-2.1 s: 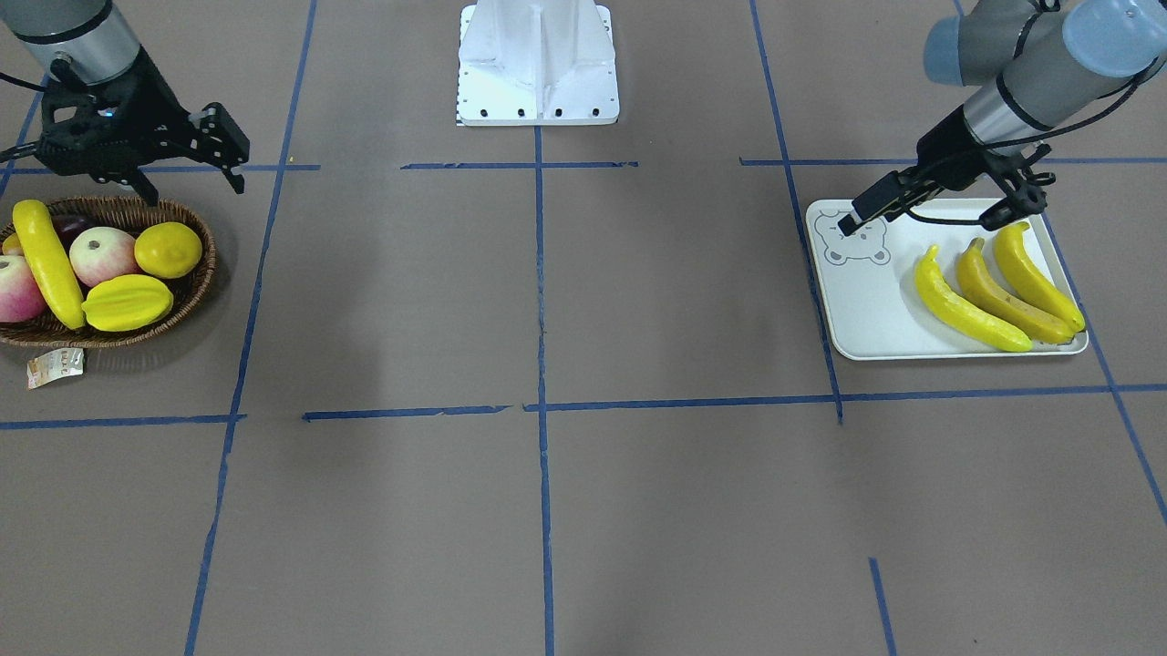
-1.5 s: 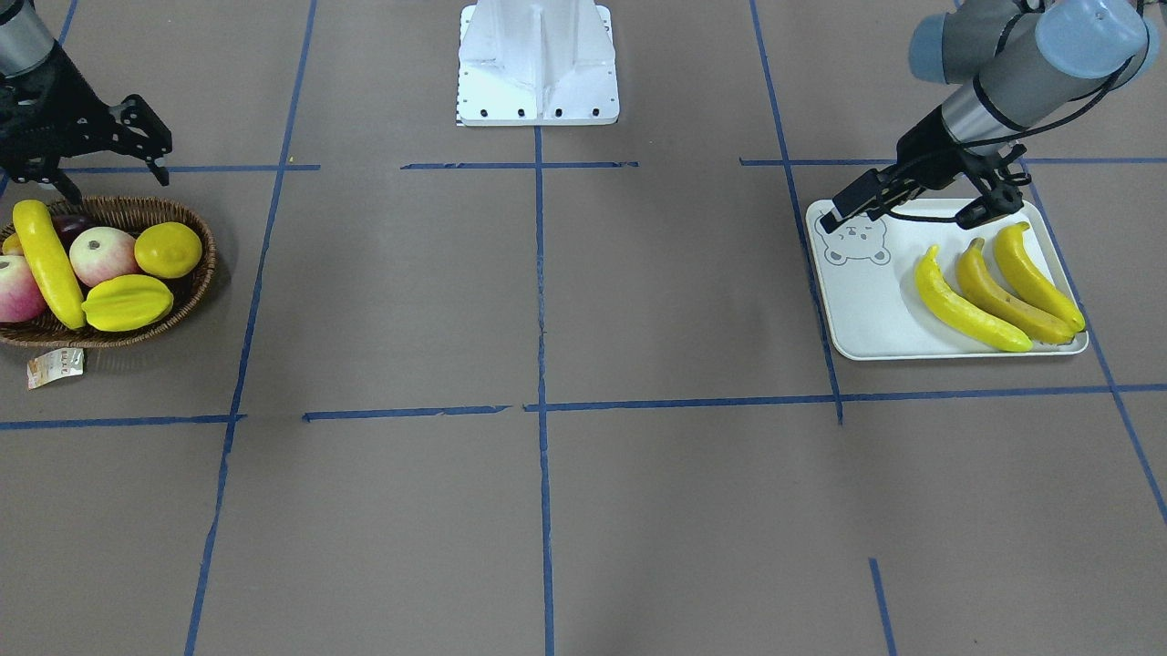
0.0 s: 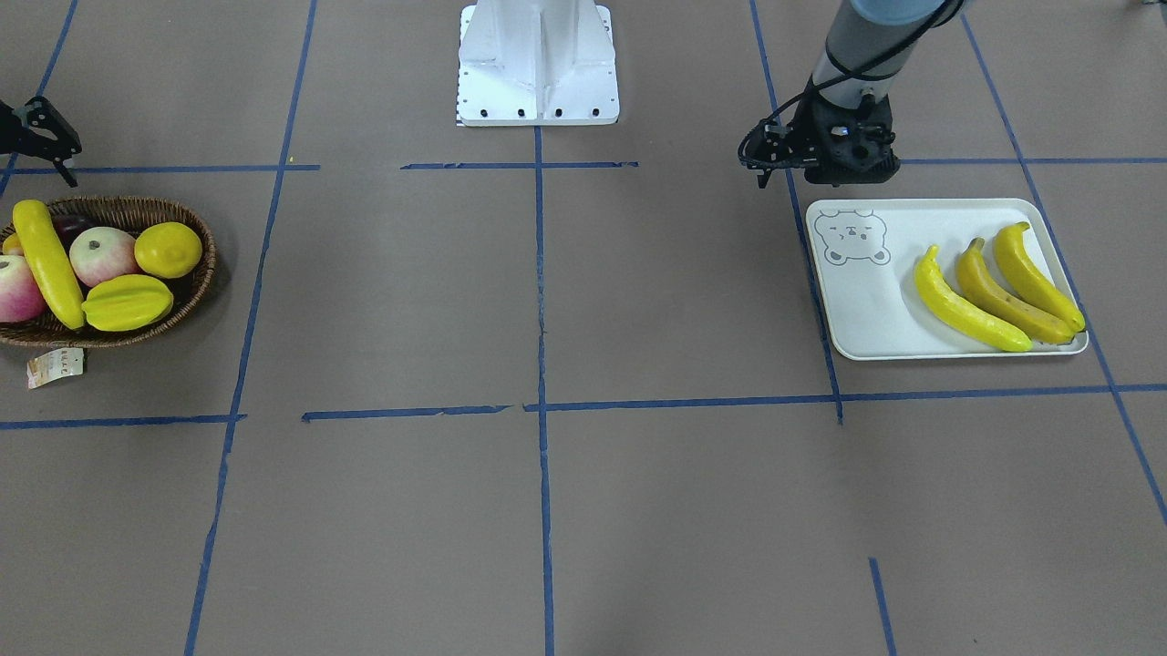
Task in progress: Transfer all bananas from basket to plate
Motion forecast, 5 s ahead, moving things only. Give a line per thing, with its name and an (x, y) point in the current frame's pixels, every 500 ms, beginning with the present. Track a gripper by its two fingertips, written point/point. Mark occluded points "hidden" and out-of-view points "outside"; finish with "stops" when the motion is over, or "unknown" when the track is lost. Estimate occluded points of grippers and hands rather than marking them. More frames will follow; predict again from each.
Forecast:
yellow banana: (47, 262) (47, 262) (47, 262) (48, 262) (49, 262) (51, 262) (53, 262) (54, 262) (29, 264) (44, 273) (87, 278)
robot's left gripper: (836, 184)/(768, 184) (780, 176)/(715, 176) stops
robot's right gripper: (74, 183)/outside (66, 204)/outside (72, 214)/outside (63, 211)/outside (68, 216)/(7, 233) (61, 223)/(24, 234) (61, 224)/(29, 233) (62, 222)/(30, 232) (45, 220)/(10, 229) (48, 222)/(14, 232) (84, 237)/(50, 248)

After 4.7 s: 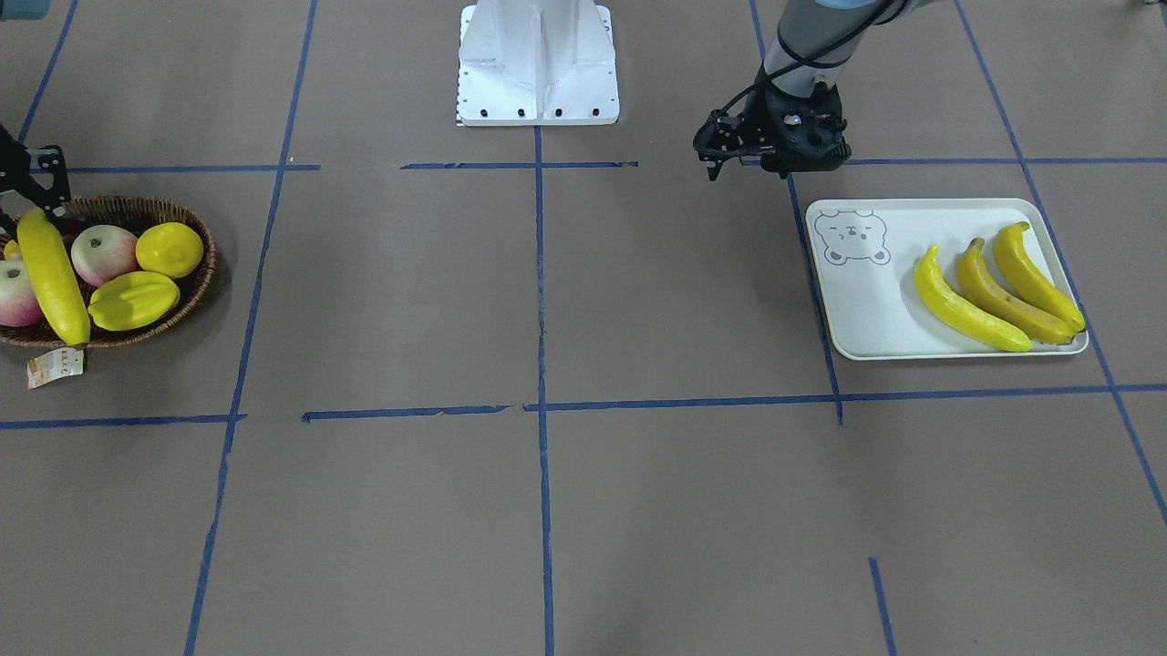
yellow banana: (53, 277) (119, 280) (185, 282) (249, 282) (307, 274) (366, 265) (410, 253) (449, 240) (487, 227) (513, 222) (532, 221)
robot's left gripper: (778, 175)/(713, 176) (777, 175)/(712, 176) (776, 175)/(712, 176) (775, 175)/(711, 176) (775, 176)/(710, 176) (771, 176)/(707, 177) (758, 179)/(694, 181) (736, 179)/(672, 180) (713, 182)/(651, 181) (692, 182)/(631, 176) (660, 191)/(601, 185)
robot's right gripper: (60, 229)/(25, 240) (116, 239)/(84, 250) (195, 239)/(165, 252) (271, 233)/(243, 247) (327, 226)/(300, 239) (374, 217)/(348, 230) (423, 205)/(397, 219) (457, 192)/(432, 206) (495, 179)/(470, 194) (528, 177)/(503, 191) (542, 176)/(517, 190)

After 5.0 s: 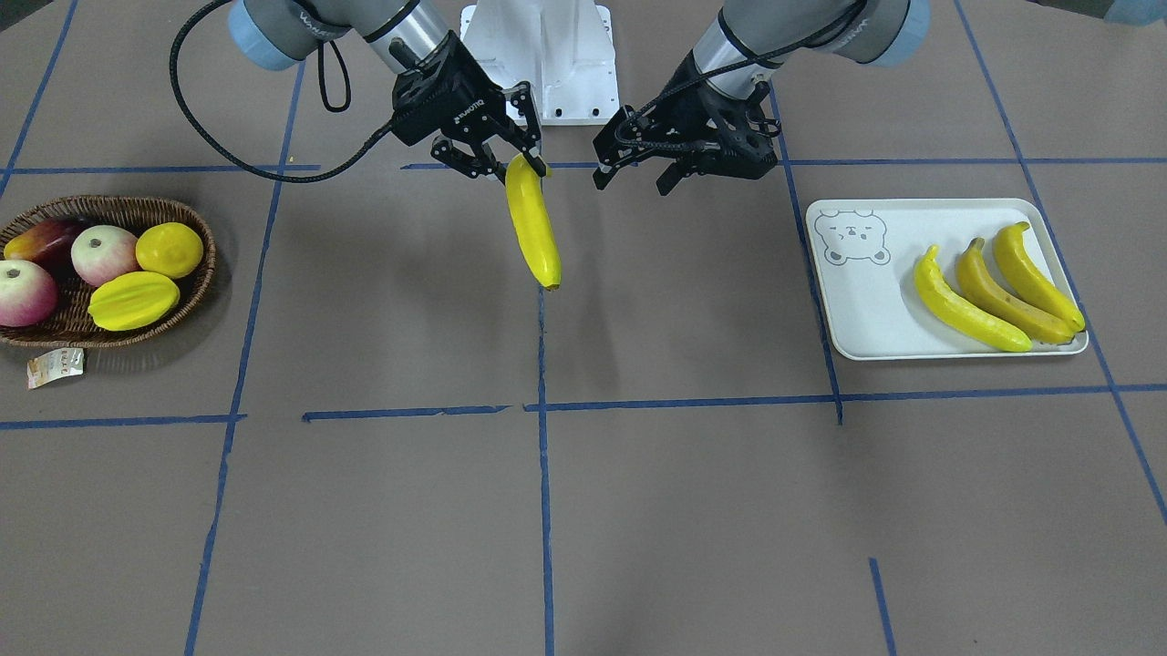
yellow banana: (532, 220) (543, 214) (552, 208) (561, 204) (570, 199) (577, 196) stops
robot's left gripper: (659, 191)/(601, 185) (646, 188)/(588, 183) (635, 183)/(578, 180) (617, 191)/(562, 184) (614, 200)/(560, 194) (607, 208)/(554, 204) (597, 210)/(551, 207) (589, 211)/(553, 209) (578, 210)/(553, 209) stops
robot's right gripper: (542, 175)/(517, 190) (556, 167)/(531, 182) (568, 162)/(543, 177) (578, 158)/(553, 173) (582, 153)/(557, 168) (590, 146)/(565, 161) (592, 146)/(567, 162) (592, 147)/(568, 162) (594, 144)/(569, 160) (596, 141)/(570, 158) (606, 124)/(549, 160)

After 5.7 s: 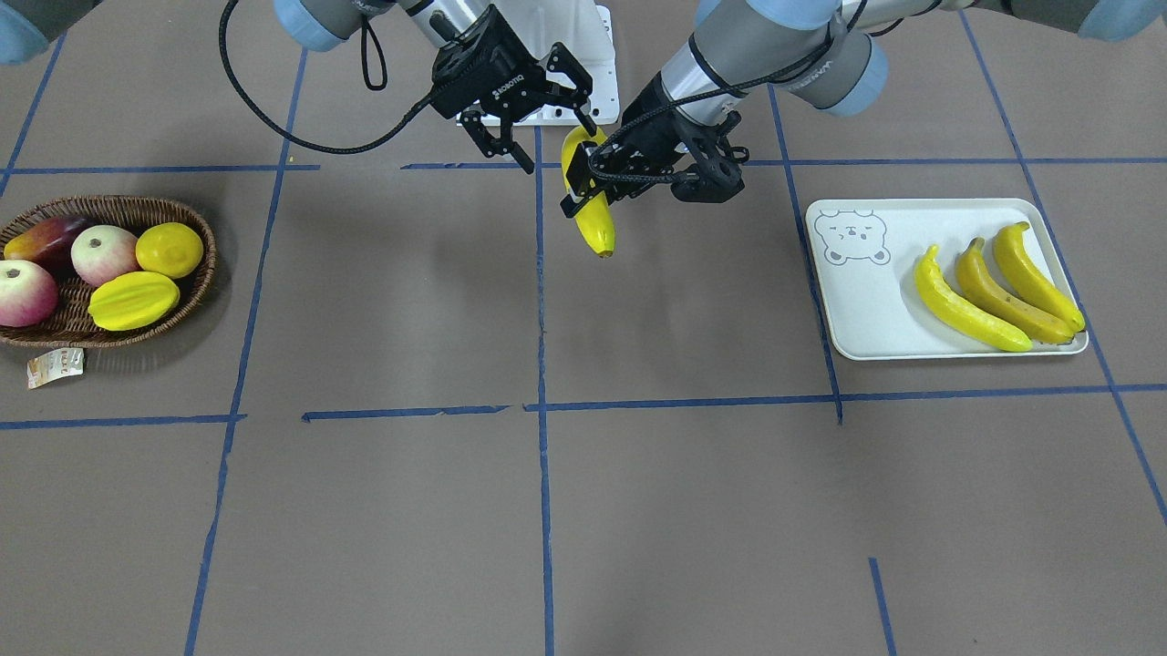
yellow banana: (587, 191) (636, 215) (688, 231) (748, 233) (822, 240) (896, 248) (899, 273) (915, 298) (917, 305) stops
robot's left gripper: (594, 218)/(573, 219) (636, 247)/(616, 252) (703, 257)/(684, 269) (752, 256)/(733, 270) (832, 255)/(812, 268) (901, 267)/(879, 280) (909, 298)/(892, 312) (931, 317)/(917, 333) (940, 328)/(931, 345) (958, 316)/(938, 357) (976, 301)/(953, 340)
robot's right gripper: (583, 136)/(524, 169) (547, 118)/(482, 144) (495, 145)/(426, 159) (424, 174)/(350, 184) (332, 197)/(253, 209) (228, 206)/(146, 227) (96, 206)/(8, 234) (54, 204)/outside stops

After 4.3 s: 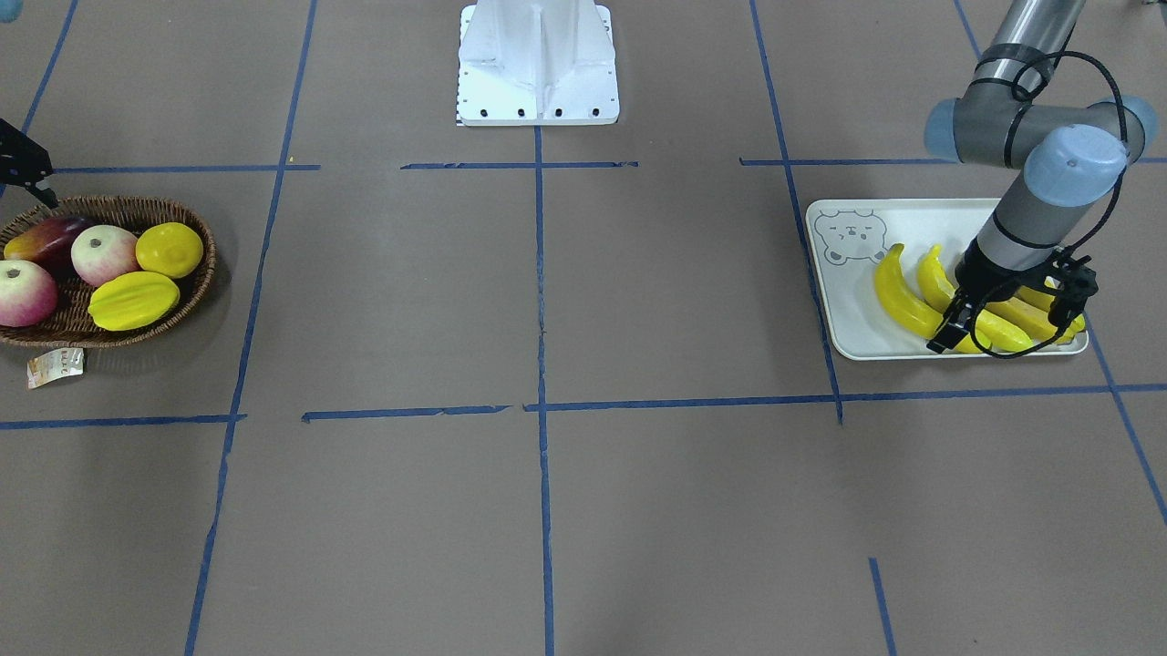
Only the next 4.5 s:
robot's left gripper: (953, 321)/(935, 354) (967, 309)/(947, 351) (1007, 278)/(971, 309) (1104, 230)/(1039, 244) outside/(1140, 206) outside outside outside outside outside
robot's right gripper: (54, 202)/outside (54, 202)/outside (46, 202)/outside outside outside outside stops

